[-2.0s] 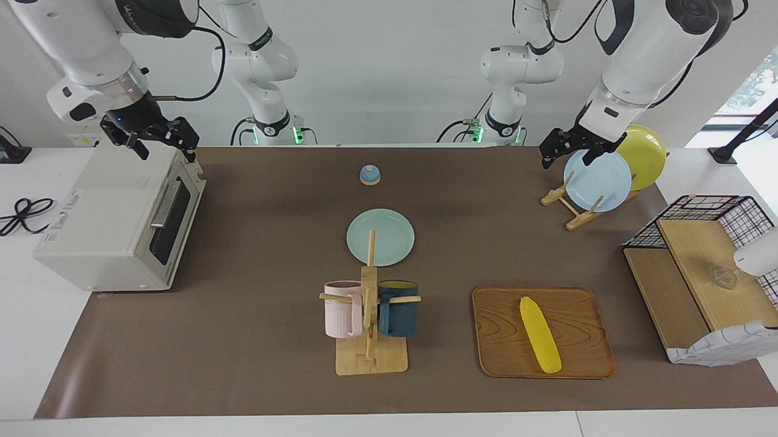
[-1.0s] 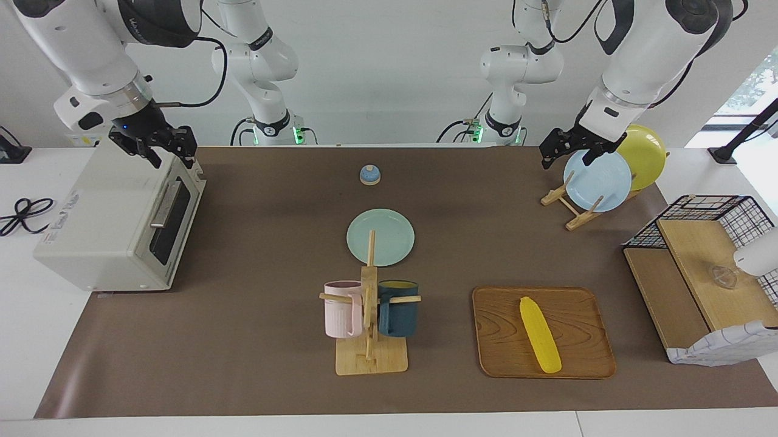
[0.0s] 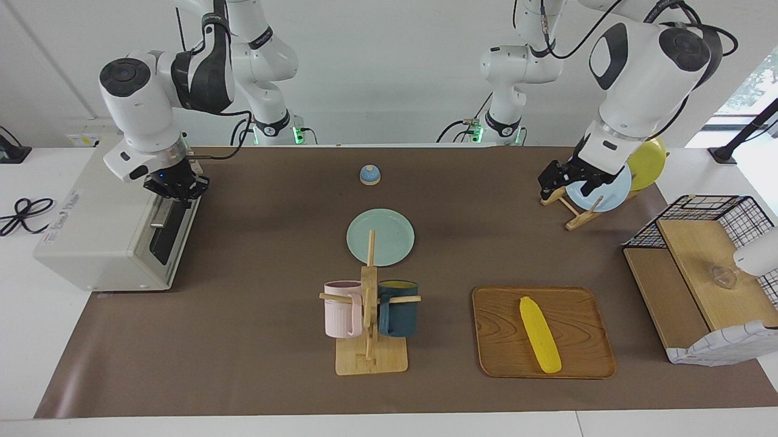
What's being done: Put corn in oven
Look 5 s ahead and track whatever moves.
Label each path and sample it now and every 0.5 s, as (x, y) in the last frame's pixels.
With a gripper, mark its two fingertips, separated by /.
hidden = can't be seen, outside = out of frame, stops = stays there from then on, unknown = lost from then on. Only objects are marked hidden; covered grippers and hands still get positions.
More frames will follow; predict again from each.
yellow corn cob: (540, 334) (540, 334) (540, 334) (540, 334) (540, 334) (541, 329) (538, 279) (467, 229) (403, 218) (385, 224) (383, 230)
oven door with glass window: (176, 223) (176, 223) (176, 223) (177, 224) (186, 225) (203, 231) (212, 236) stops
robot's left gripper: (548, 198)/(585, 194) (543, 252)/(579, 247) (534, 314)/(567, 308) (527, 335)/(560, 331) (528, 338)/(562, 336) (532, 338)/(551, 337) (533, 290)/(554, 288) (446, 227)/(466, 225) (388, 218)/(406, 218) (370, 227)/(388, 227) (366, 228)/(393, 229)
robot's right gripper: (186, 205)/(186, 205) (177, 202)/(177, 202) (163, 200)/(163, 200) (163, 200)/(163, 200) (200, 209)/(200, 209) (231, 225)/(231, 225) (243, 237)/(243, 237) (247, 242)/(247, 242) (248, 242)/(249, 242) (257, 238)/(261, 238) (247, 234)/(278, 234)

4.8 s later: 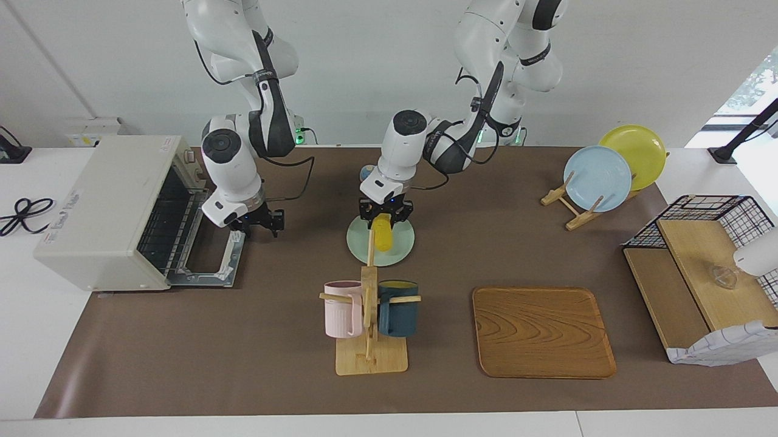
yellow corn cob: (383, 229) (382, 231) (381, 233) (381, 235) (381, 235) (382, 234) (364, 228) (312, 219) (208, 216) (180, 223) (172, 223)
pale green plate: (381, 237) (381, 237) (381, 237) (381, 237) (381, 237) (382, 235) (364, 230) (313, 224) (216, 219) (182, 225) (175, 224)
robot's left gripper: (369, 229)/(388, 230) (382, 229)/(414, 229) (473, 220)/(508, 217) (537, 195)/(573, 192) (537, 178)/(574, 175) (540, 175)/(578, 172) (540, 175)/(578, 172) (540, 173)/(578, 170) (539, 171)/(578, 170) (540, 171)/(579, 170) (548, 172)/(587, 170)
robot's right gripper: (250, 236)/(273, 236) (246, 233)/(279, 233) (283, 224)/(319, 222) (385, 209)/(418, 209) (409, 229)/(439, 227) (405, 228)/(421, 227) (403, 227)/(405, 227) (348, 223)/(349, 223) (242, 218)/(243, 218) (217, 222)/(218, 222) (211, 219)/(212, 219)

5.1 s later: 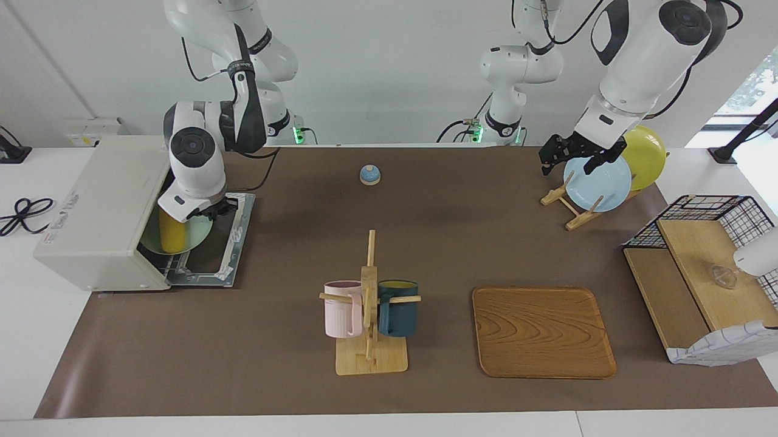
pale green plate: (175, 223) (165, 222) (168, 223) (173, 222) (174, 223) (174, 223) (174, 223) (174, 223) (160, 220) hidden hidden
oven door with glass window: (214, 239) (214, 239) (214, 239) (214, 239) (214, 239) (214, 239) (214, 239) (214, 239) (196, 227) (183, 225) (176, 223)
robot's right gripper: (210, 218)/(212, 218) (199, 215)/(200, 215) (201, 219)/(202, 219) (197, 218)/(212, 217) (209, 212)/(228, 210) (255, 235)/(255, 235) (255, 239)/(255, 239) (248, 242)/(248, 242) (221, 225)/(222, 225) (161, 210)/(162, 210) (161, 186)/(168, 185)

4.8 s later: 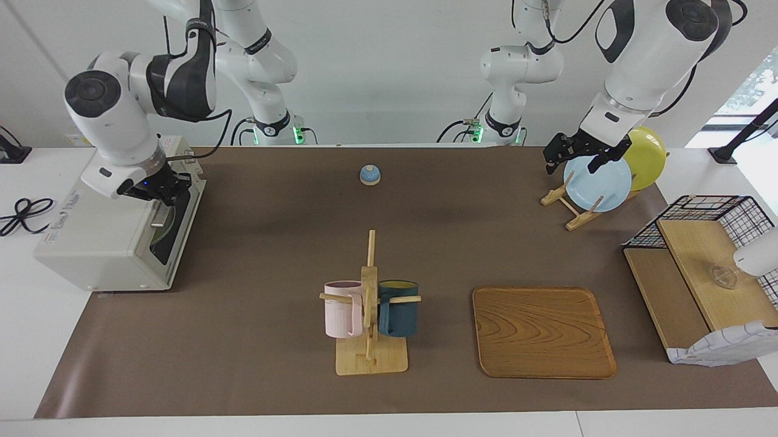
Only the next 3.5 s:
robot's right gripper: (167, 201)/(169, 201) (161, 179)/(191, 174) (163, 167)/(206, 162) (161, 166)/(205, 161) (154, 167)/(198, 163) (154, 170)/(198, 166) (144, 168)/(188, 165) (144, 167)/(188, 166)

